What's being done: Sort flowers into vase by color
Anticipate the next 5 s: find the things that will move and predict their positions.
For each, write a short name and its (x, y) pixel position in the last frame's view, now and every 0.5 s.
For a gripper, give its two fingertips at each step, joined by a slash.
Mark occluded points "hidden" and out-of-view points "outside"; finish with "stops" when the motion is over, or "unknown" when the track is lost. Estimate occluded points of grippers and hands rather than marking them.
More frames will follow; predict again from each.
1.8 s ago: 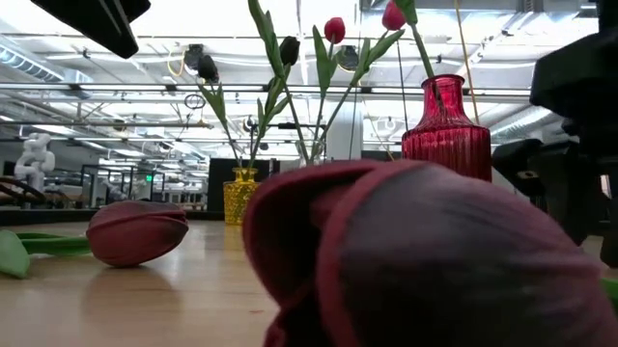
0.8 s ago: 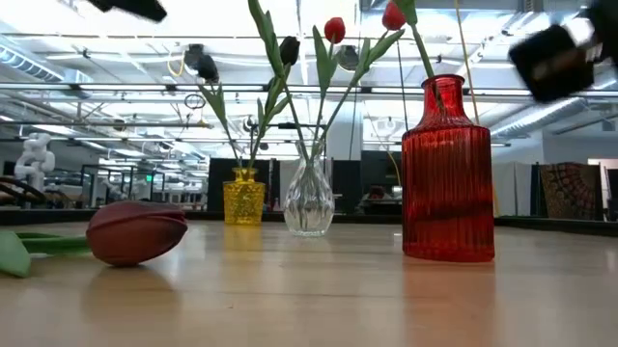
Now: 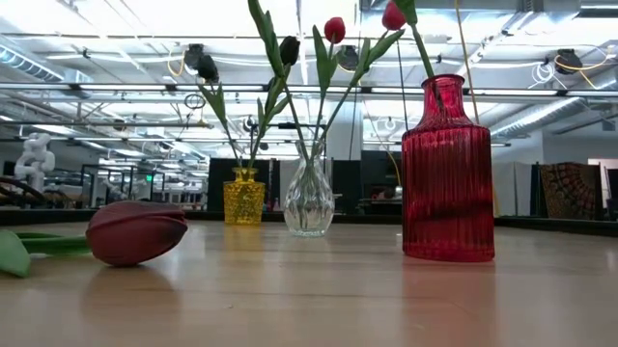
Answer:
dark red tulip: hidden hidden hidden hidden hidden hidden hidden hidden hidden (454, 19) (443, 38)
robot's left gripper: outside outside outside outside outside outside outside outside outside outside (111, 49)/(67, 16)

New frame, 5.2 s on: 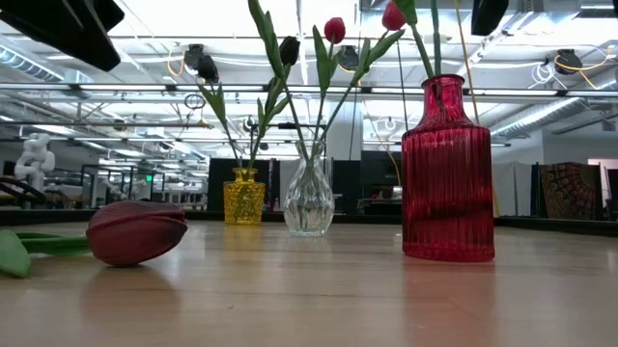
dark red tulip: (436, 50) (435, 64) (434, 69) (435, 73) stops
dark red tulip: (95, 240) (95, 240) (95, 240) (95, 240) (95, 240) (104, 227) (140, 175) hidden hidden hidden hidden
robot's left gripper: (110, 58)/(66, 27) (109, 69)/(65, 42) (107, 71)/(65, 44) (54, 86)/outside outside outside outside outside outside outside outside
robot's right gripper: outside outside outside outside/(435, 1) outside outside outside outside outside outside outside

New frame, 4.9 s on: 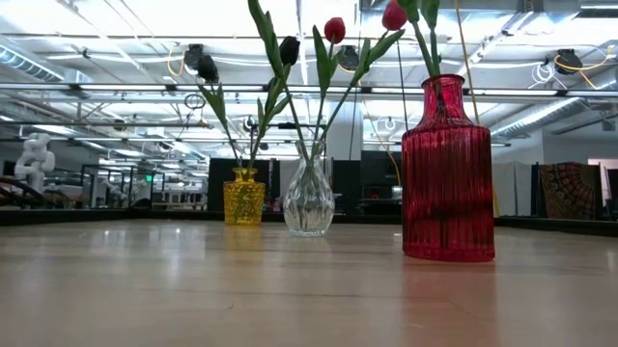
dark red tulip: hidden hidden hidden hidden hidden hidden (458, 35) (455, 44) (453, 52) (452, 57) (455, 58)

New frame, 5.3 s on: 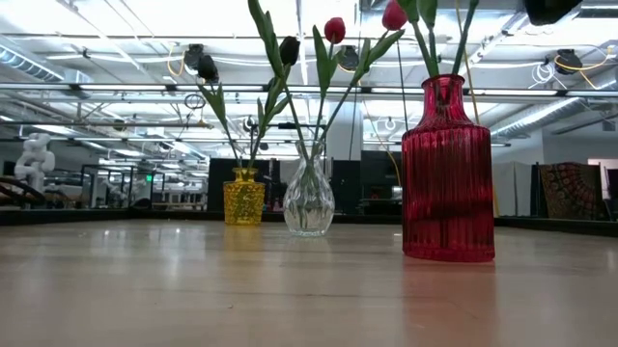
robot's left gripper: outside outside outside outside outside outside (151, 13)/(151, 13) (153, 24)/(152, 24) (154, 64)/(154, 64) (163, 70)/(163, 69) (156, 66)/(156, 66)
robot's right gripper: outside outside/(531, 7) outside outside outside (554, 6)/(554, 6) (524, 42)/(524, 42) (505, 62)/(505, 62) (496, 73)/(496, 73) (488, 77)/(488, 77) (484, 79)/(484, 79)

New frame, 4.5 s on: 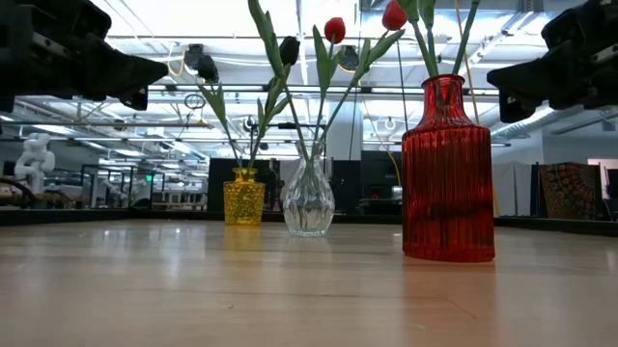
robot's left gripper: (163, 70)/(163, 69) (156, 66)/(156, 66) (146, 66)/(145, 65) (149, 77)/(149, 76) (149, 80)/(149, 80) (142, 77)/(141, 76) stops

